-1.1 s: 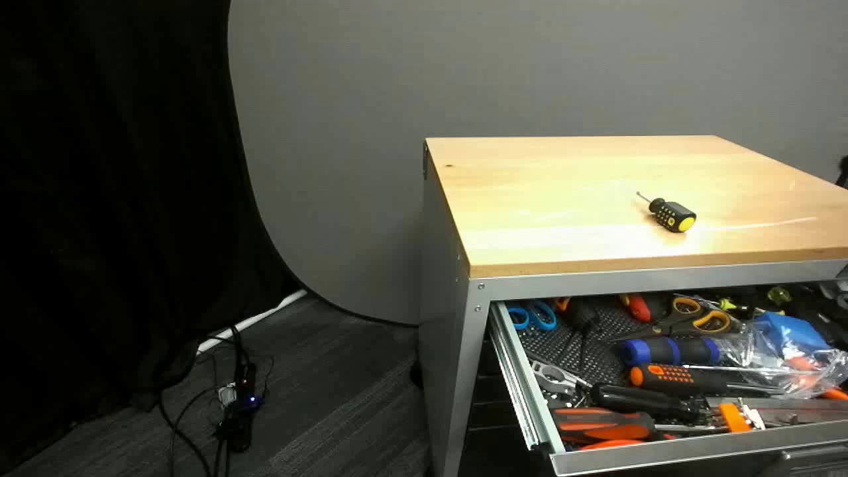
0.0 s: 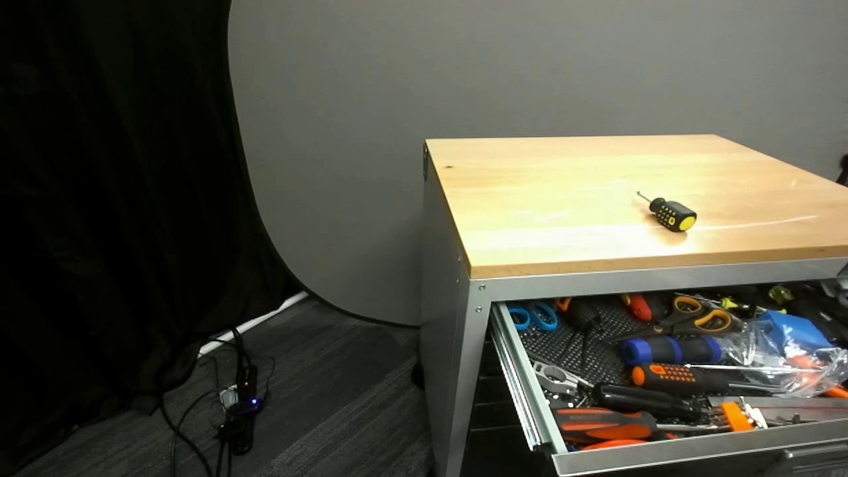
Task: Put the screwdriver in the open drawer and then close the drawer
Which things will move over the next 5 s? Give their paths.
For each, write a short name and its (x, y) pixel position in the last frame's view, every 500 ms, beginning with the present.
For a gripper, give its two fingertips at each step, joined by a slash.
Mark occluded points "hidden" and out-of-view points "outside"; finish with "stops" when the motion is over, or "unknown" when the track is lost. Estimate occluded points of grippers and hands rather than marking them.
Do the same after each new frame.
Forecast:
gripper: outside outside outside/(796, 180) (784, 201)/(716, 214) (741, 210)/(675, 220) (708, 219)/(669, 225) (708, 222)/(683, 225) (835, 247)/(802, 253) outside outside outside

